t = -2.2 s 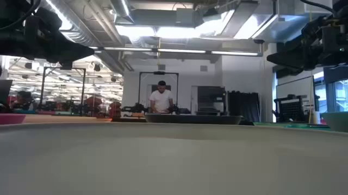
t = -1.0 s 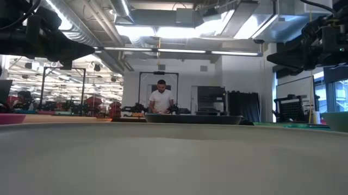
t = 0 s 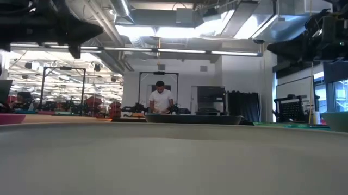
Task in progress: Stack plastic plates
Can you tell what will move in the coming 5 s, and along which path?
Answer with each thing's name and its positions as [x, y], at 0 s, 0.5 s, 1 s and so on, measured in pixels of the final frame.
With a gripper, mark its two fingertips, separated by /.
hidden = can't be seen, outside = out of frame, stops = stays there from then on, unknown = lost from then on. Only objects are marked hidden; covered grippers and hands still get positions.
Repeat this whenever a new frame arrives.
green plastic plate: [338, 121] [338, 121] [338, 121] [338, 121] [338, 121] [339, 121] [339, 121] [339, 121] [337, 122] [336, 110] [319, 62]
robot's left gripper: [108, 32]/[107, 32] [152, 34]/[152, 34] [221, 37]/[221, 37] [316, 54]/[316, 54] outside [326, 86]/outside [323, 109]/outside [322, 124]/outside [334, 123]/[336, 123] [346, 110]/[347, 110] [321, 57]/[321, 57]
robot's right gripper: [267, 47]/[267, 48] [274, 23]/[274, 23] [275, 23]/[275, 23] [275, 32]/[275, 32] [276, 26]/[276, 26] [275, 29]/[275, 29] [274, 33]/[274, 33] [273, 34]/[273, 34] [271, 37]/[271, 37] [270, 39]/[270, 39] [274, 31]/[274, 31]

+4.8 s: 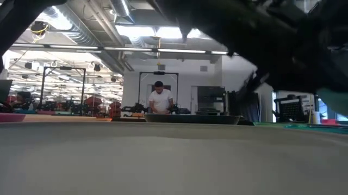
green plastic plate: [337, 97] [291, 10] [234, 54] [210, 77] [186, 99] [171, 112] [171, 110] [170, 108] [169, 106] [169, 102] [169, 99]
robot's left gripper: outside [258, 17]/[259, 17] [182, 41]/[183, 41] [142, 68]/[142, 68] [130, 99]/[131, 100] [121, 111]/[123, 117] [172, 51]/[181, 49] [175, 71]/[186, 70] [154, 102]/[164, 104] [155, 119]/[165, 120] [162, 124]/[164, 124]
robot's right gripper: [274, 32]/[274, 32] [274, 32]/[274, 32] [274, 35]/[274, 35] [273, 39]/[273, 39] stops

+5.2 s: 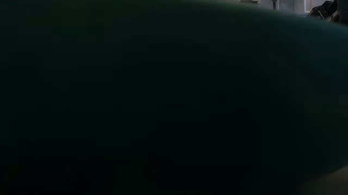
green plastic plate: [169, 97] [169, 97] [169, 97] [169, 97] [169, 97] [169, 97] [169, 97] [169, 97] [168, 103] [166, 118] [183, 118]
light grey plastic plate: [174, 159] [174, 159] [174, 159] [174, 159] [174, 159] [174, 159] [174, 159] [174, 159] [175, 160] [176, 160] [192, 145]
robot's left gripper: [169, 123]/[170, 123] [185, 109]/[185, 109] [188, 64]/[189, 64] [167, 39]/[168, 38] [132, 95]/[132, 94] [134, 102]/[137, 100] [184, 40]/[191, 25] [158, 110]/[158, 109] [166, 145]/[166, 145] [182, 151]/[182, 151] [193, 142]/[193, 142]
robot's right gripper: [273, 39]/[273, 39] [273, 39]/[273, 39] [273, 40]/[273, 41] [272, 42]/[272, 42] [272, 42]/[272, 42] [272, 43]/[272, 43] [271, 43]/[271, 44] [271, 44]/[271, 44] [271, 46]/[271, 46] stops

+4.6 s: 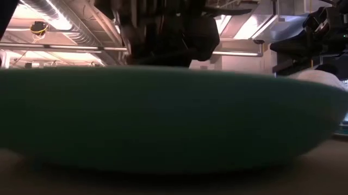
green plastic plate: [165, 118] [187, 118] [193, 116] [192, 116] [189, 116] stops
light grey plastic plate: [177, 160] [196, 141] [197, 137] stops
robot's left gripper: [184, 150]/[184, 150] [194, 140]/[194, 140] [200, 137]/[200, 137] [205, 129]/[206, 128] [203, 59]/[204, 56] [212, 16]/[214, 12] [148, 62]/[154, 56] [54, 60]/[53, 55] outside outside outside
robot's right gripper: [270, 47]/[270, 47] [270, 47]/[270, 48] [270, 49]/[270, 49] [270, 50]/[270, 50] [270, 52]/[270, 52] stops

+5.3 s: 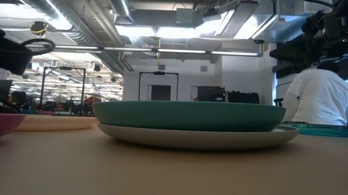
pink plastic plate: [9, 123] [15, 129] [20, 120] [30, 36] [106, 10] [181, 81] [191, 98] [185, 103] [184, 109] stops
robot's left gripper: outside outside outside outside [99, 52]/[99, 51] [142, 80]/[143, 78] [149, 95]/[151, 94] [143, 100]/[146, 98] [140, 102]/[149, 95] [122, 83]/[129, 79] [72, 107]/[76, 108]

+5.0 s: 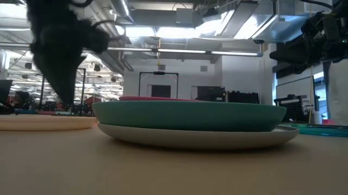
peach plastic plate: [46, 122] [46, 122] [46, 122] [72, 76] [150, 38] [175, 61] [177, 79] [179, 98] [179, 105] stops
robot's left gripper: [72, 107]/[76, 108] [61, 130]/[64, 132] [62, 129]/[62, 129] [96, 66]/[96, 66] [170, 2]/[170, 1] [193, 28]/[194, 27] [189, 45]/[191, 40] [187, 42]/[194, 34] [176, 57]/[178, 51] [177, 30]/[179, 26] [184, 15]/[185, 10]
robot's right gripper: [270, 56]/[270, 56] [270, 56]/[270, 56] [270, 57]/[270, 57] [270, 57]/[270, 57] [270, 56]/[270, 56] [270, 56]/[270, 56] [270, 56]/[270, 57] [270, 55]/[270, 55] [271, 55]/[271, 55] [266, 67]/[266, 67] [271, 62]/[270, 62]

